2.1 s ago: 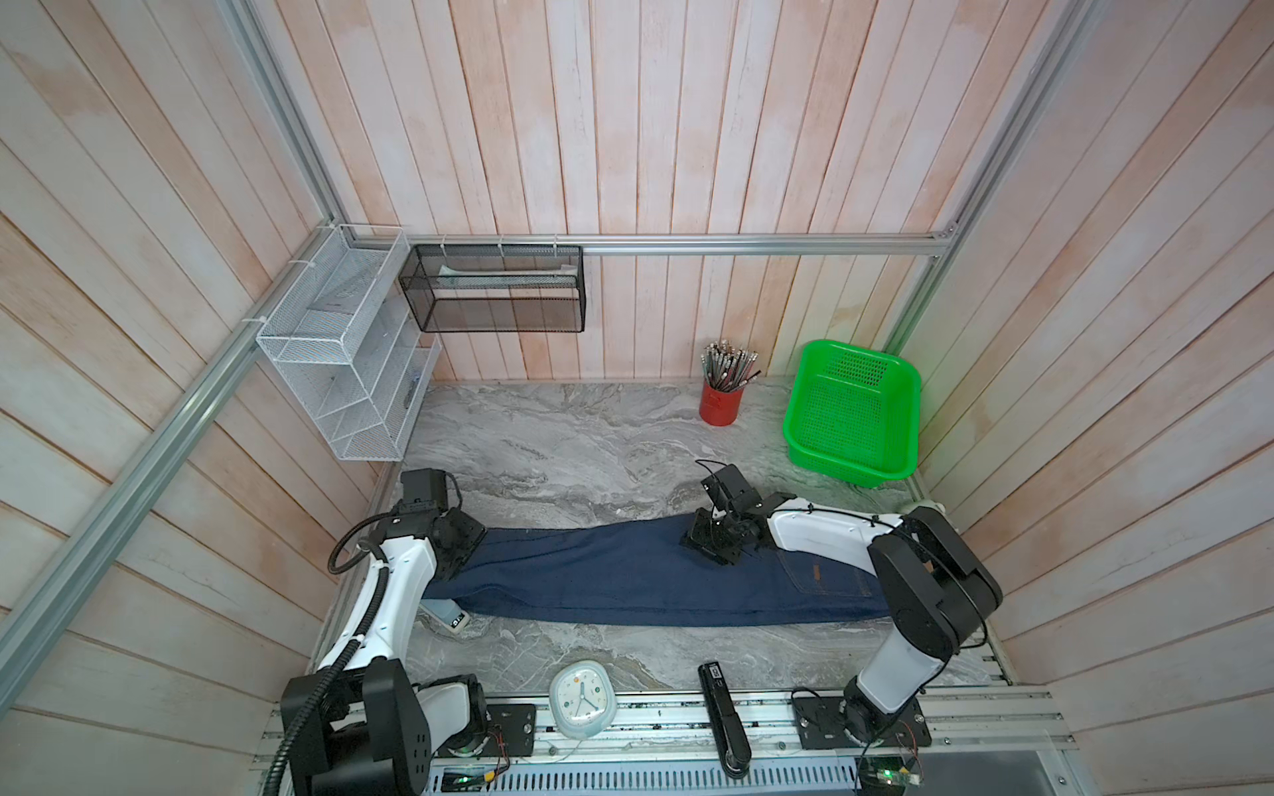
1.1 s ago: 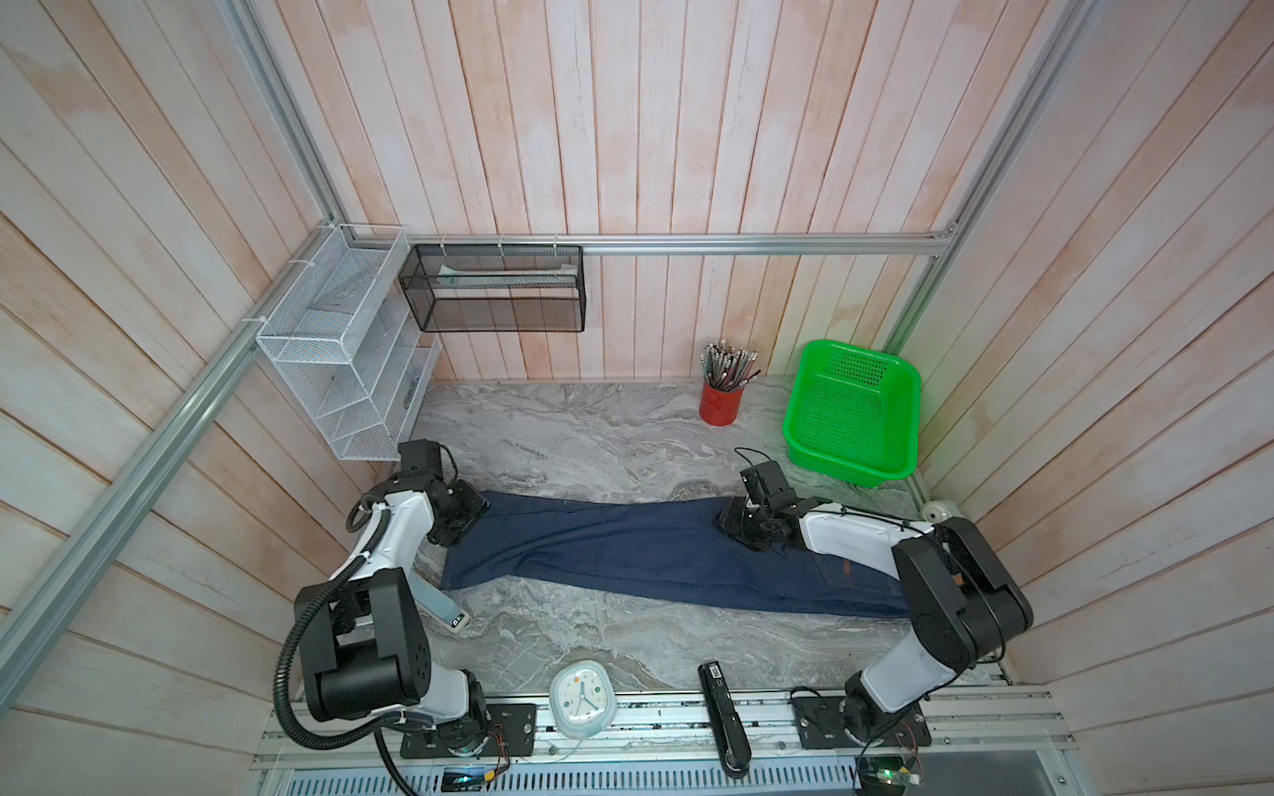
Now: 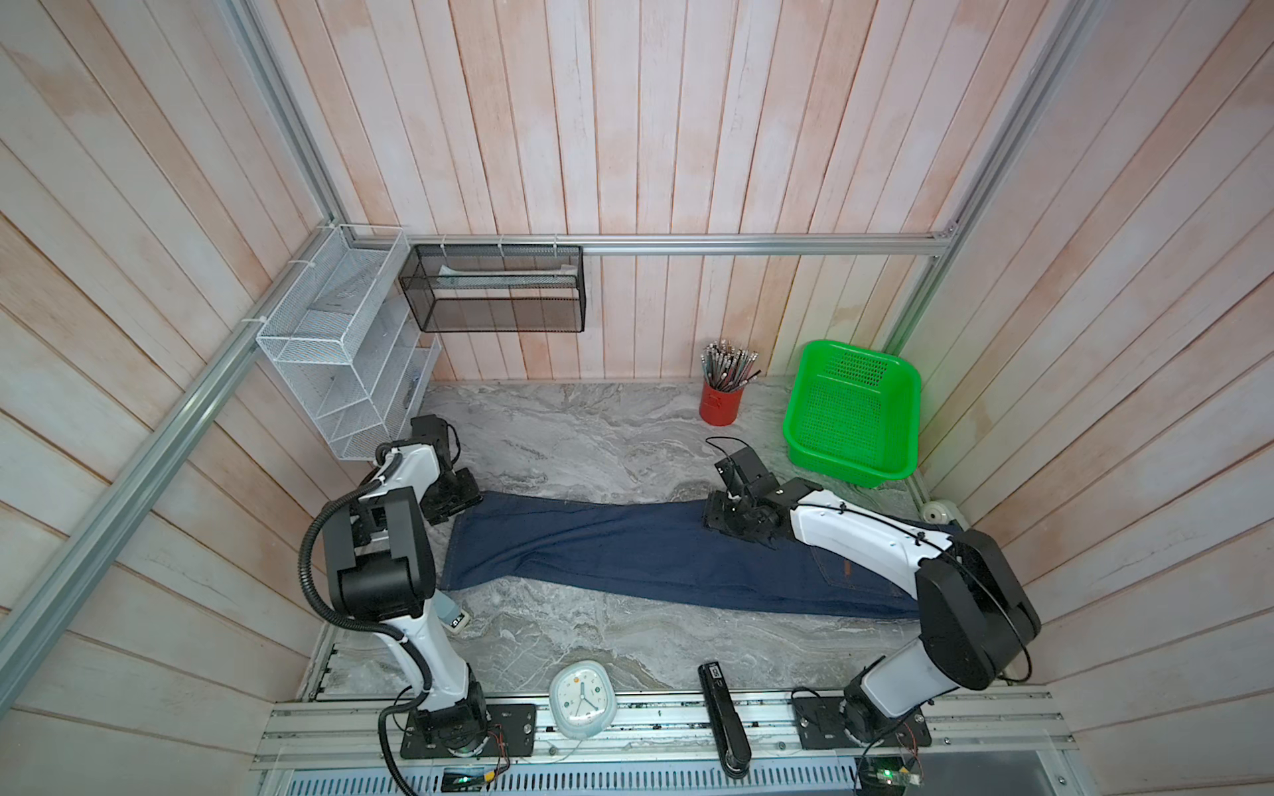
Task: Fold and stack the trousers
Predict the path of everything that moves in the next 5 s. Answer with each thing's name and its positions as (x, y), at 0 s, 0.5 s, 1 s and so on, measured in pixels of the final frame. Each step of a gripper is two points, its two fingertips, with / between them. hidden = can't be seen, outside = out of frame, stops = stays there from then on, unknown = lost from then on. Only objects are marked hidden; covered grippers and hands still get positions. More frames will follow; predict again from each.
robot's left gripper: (449, 517)/(476, 505) (463, 523)/(473, 519) (463, 493)/(466, 492) (454, 474)/(469, 472) (449, 485)/(472, 479) (454, 494)/(477, 488) (458, 495)/(482, 488) (481, 493)/(487, 492) (468, 467)/(471, 466) (449, 452)/(452, 451) (524, 441)/(527, 441)
robot's right gripper: (703, 517)/(728, 524) (691, 524)/(716, 530) (690, 532)/(714, 538) (685, 527)/(709, 533) (685, 527)/(709, 533) (685, 527)/(709, 533) (685, 527)/(709, 533) (685, 527)/(709, 533) (685, 527)/(708, 532) (669, 535)/(694, 538) (670, 515)/(694, 519)

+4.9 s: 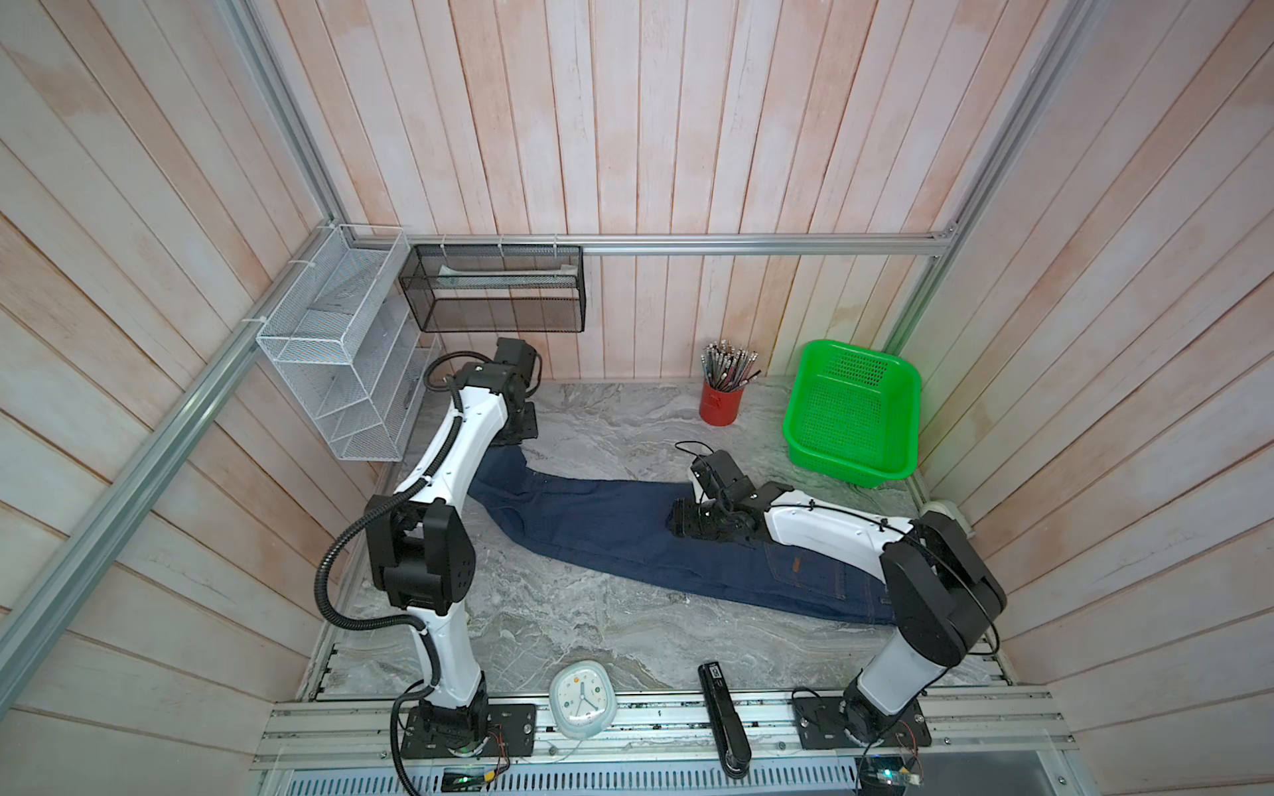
dark blue trousers: (695, 539) (712, 543) (729, 546) (741, 549) (745, 549) (745, 549) (745, 549) (745, 549) (721, 545) (691, 539) (663, 529)
robot's left gripper: (505, 438)/(507, 438) (598, 445)/(601, 445) (666, 470)/(668, 470) (703, 497)/(706, 497) (722, 509)/(725, 509) (710, 508)/(759, 505) (570, 491)/(616, 479) (571, 520)/(609, 507) (597, 522)/(604, 519) (558, 506)/(560, 506) (534, 490)/(535, 489)
robot's right gripper: (666, 523)/(690, 526) (729, 484)/(752, 494) (773, 472)/(794, 487) (786, 470)/(807, 486) (790, 470)/(812, 487) (791, 470)/(813, 487) (732, 497)/(754, 509) (721, 521)/(743, 531) (721, 524)/(743, 534) (702, 537)/(724, 545) (672, 535)/(675, 536)

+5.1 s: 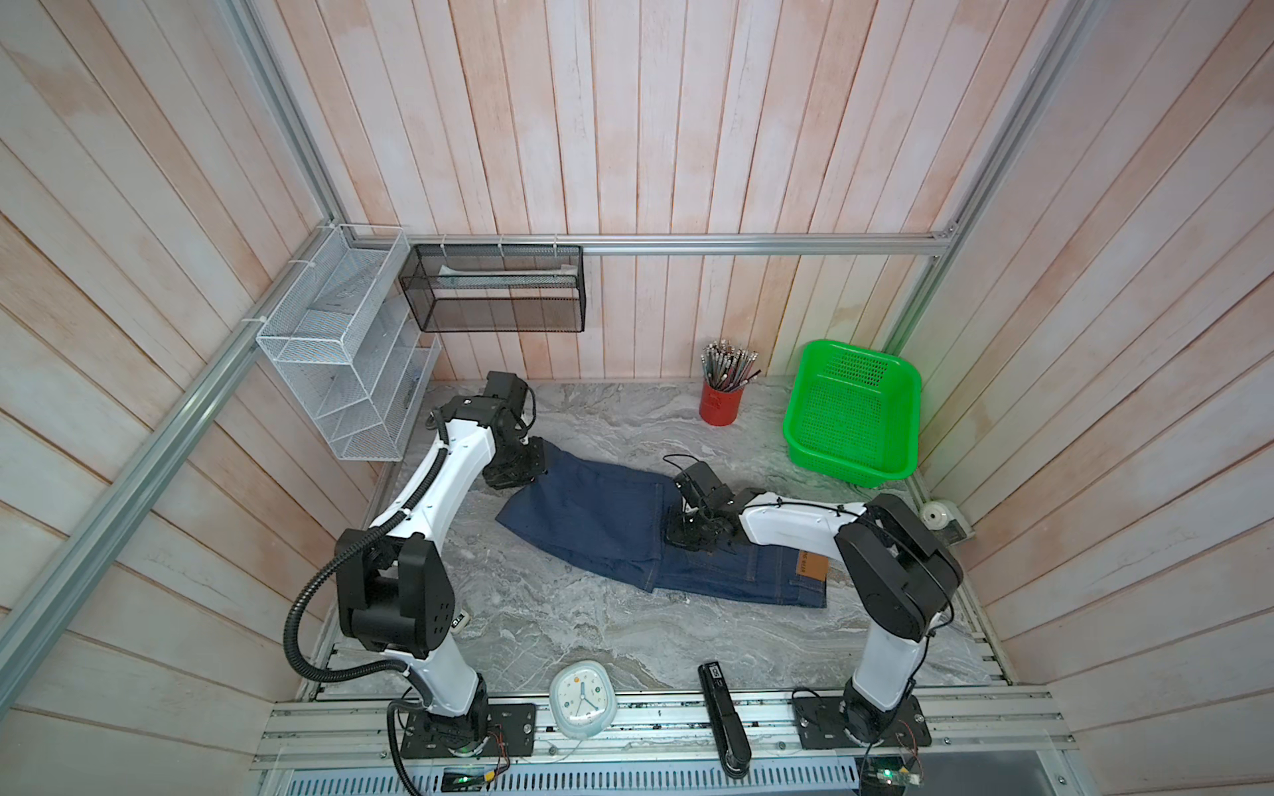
dark blue trousers: (657, 527) (674, 529) (692, 535) (705, 539) (716, 545) (726, 549) stops
robot's left gripper: (535, 482)/(536, 481) (587, 450)/(589, 449) (655, 447)/(656, 447) (668, 449)/(670, 449) (730, 496)/(732, 496) (775, 547)/(776, 548) (793, 538)/(796, 538) (788, 554)/(821, 558) (744, 493)/(798, 495) (650, 519)/(694, 514) (644, 528)/(685, 523)
robot's right gripper: (664, 537)/(668, 538) (652, 531)/(655, 532) (650, 529)/(653, 530) (678, 495)/(689, 500) (801, 499)/(810, 507) (860, 490)/(868, 501) (860, 491)/(868, 501) (860, 490)/(868, 501) (854, 491)/(865, 504) (792, 550)/(792, 550) (809, 549)/(827, 567)

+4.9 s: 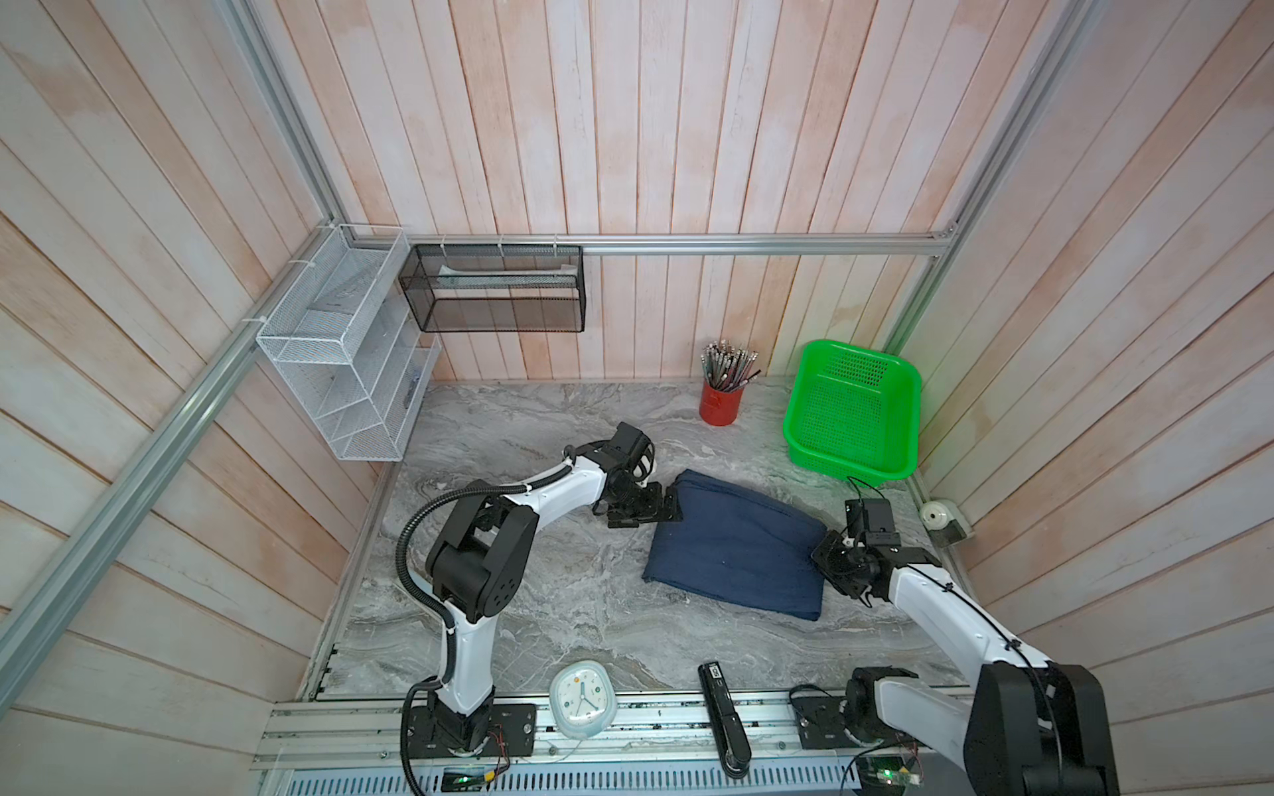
dark blue trousers: (735, 545) (723, 542) (667, 513) (603, 456) (597, 458) (585, 455) (547, 439) (513, 421) stops
robot's left gripper: (641, 524)/(682, 519) (668, 543)/(691, 537) (617, 519)/(621, 517) (539, 479)/(567, 469) (579, 424)/(614, 419) (581, 474)/(613, 468) (519, 459)/(550, 454) (490, 435)/(522, 435) (514, 427)/(550, 421) (492, 498)/(505, 493) (465, 483)/(478, 478)
robot's right gripper: (810, 555)/(825, 570) (791, 550)/(807, 567) (726, 523)/(743, 534) (704, 464)/(721, 475) (709, 466)/(727, 477) stops

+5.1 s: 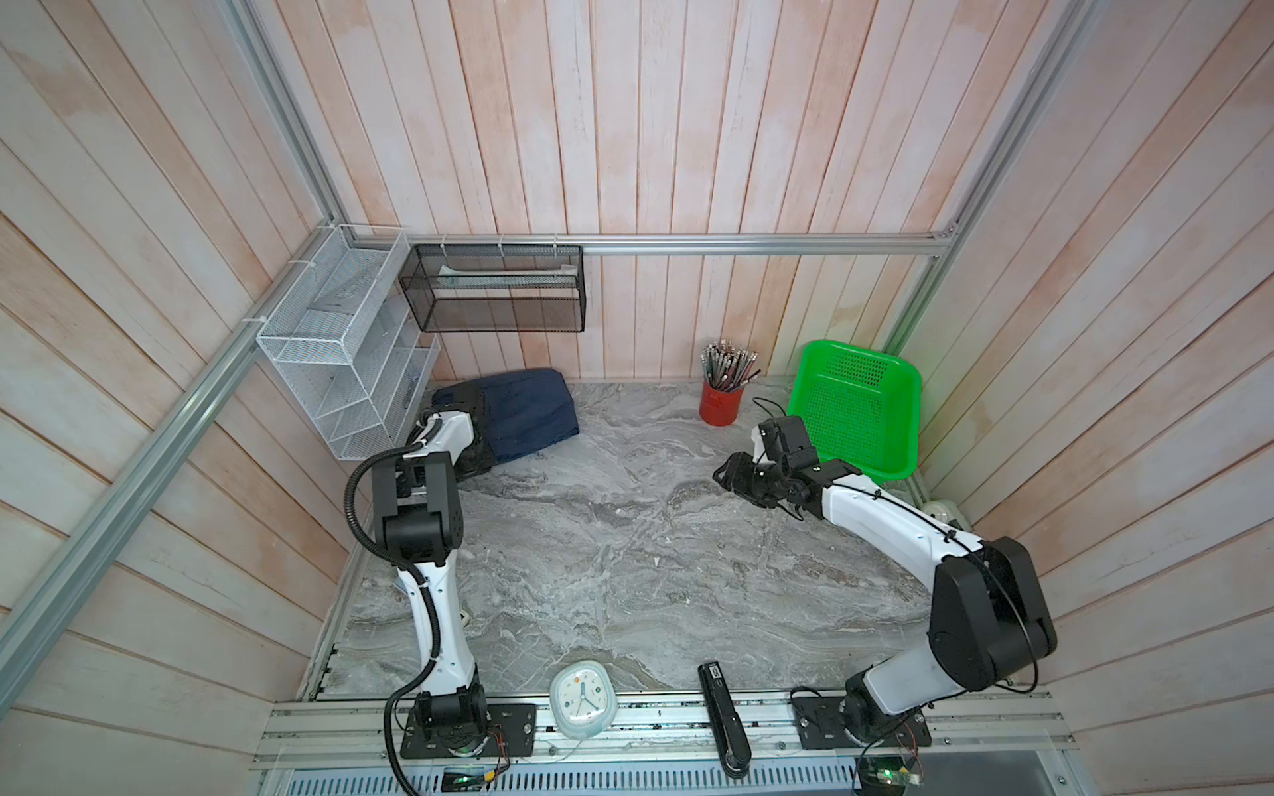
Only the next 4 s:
robot's left gripper: (460, 478)/(475, 473) (458, 455)/(483, 447) (448, 432)/(487, 420) (442, 499)/(481, 481) (440, 499)/(481, 484) (456, 494)/(497, 484) stops
robot's right gripper: (714, 475)/(732, 486) (719, 470)/(738, 480) (775, 458)/(800, 462) (869, 478)/(900, 491) (848, 491)/(877, 501) (825, 477)/(872, 487) stops

